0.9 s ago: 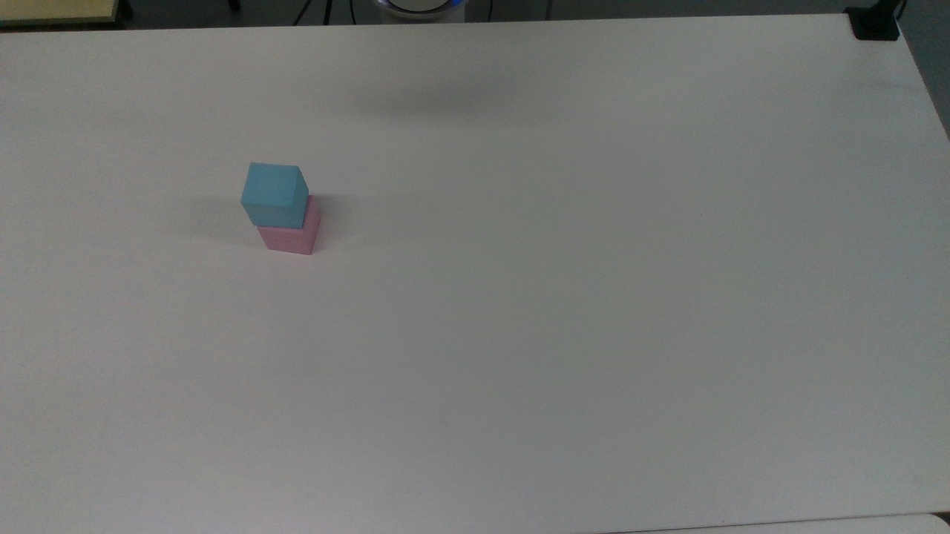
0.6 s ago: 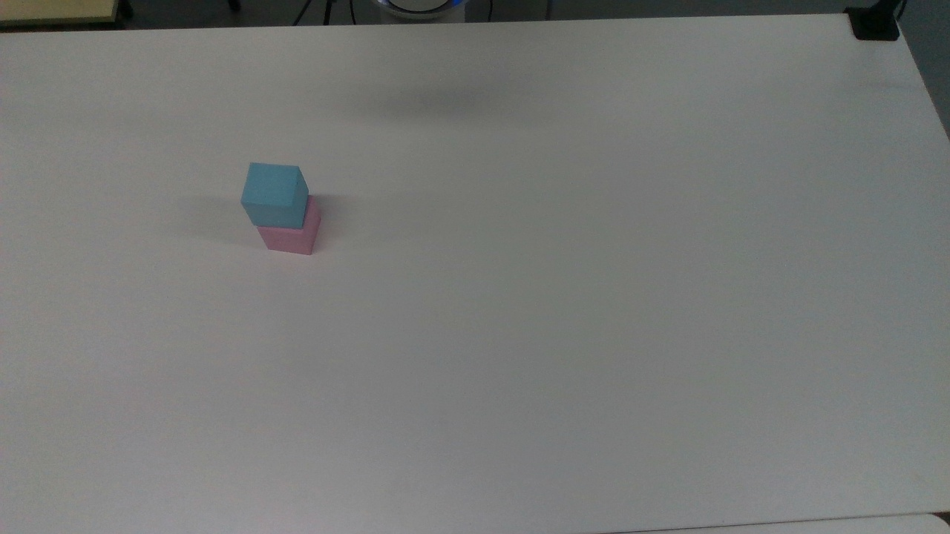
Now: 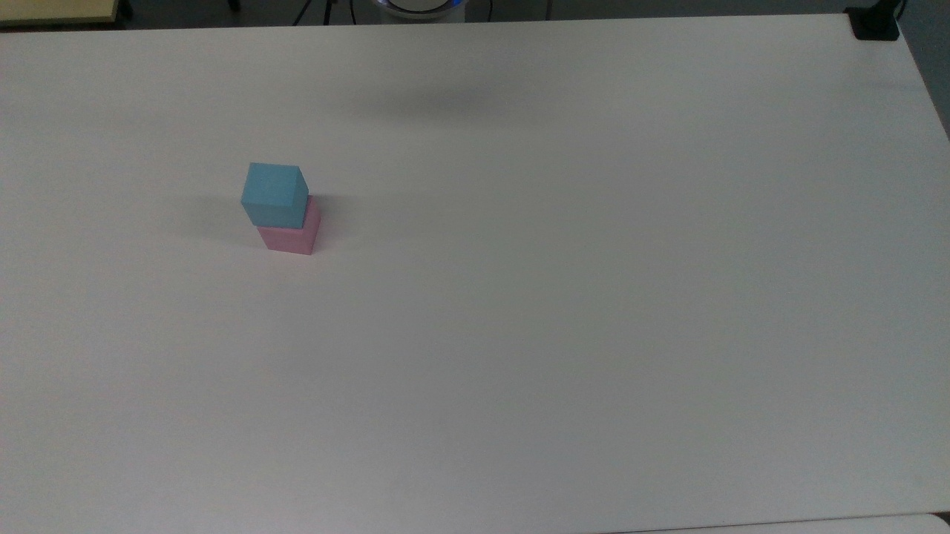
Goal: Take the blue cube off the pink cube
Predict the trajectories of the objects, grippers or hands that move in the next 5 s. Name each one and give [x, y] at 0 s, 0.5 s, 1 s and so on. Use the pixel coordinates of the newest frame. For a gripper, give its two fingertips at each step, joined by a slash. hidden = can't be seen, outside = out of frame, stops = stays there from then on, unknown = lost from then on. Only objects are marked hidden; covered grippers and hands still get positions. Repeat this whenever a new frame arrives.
blue cube: [276, 196] [276, 196] [276, 196] [276, 196] [282, 197] [273, 197] [214, 196] [158, 215] [162, 228] stops
gripper: outside outside [216, 54]/[295, 49] [231, 144]/[301, 149] [251, 179]/[316, 184] [265, 186]/[308, 189] [198, 184]/[242, 189] [132, 203]/[176, 206] [143, 222]/[184, 221] [128, 228]/[193, 226] [89, 180]/[161, 189]

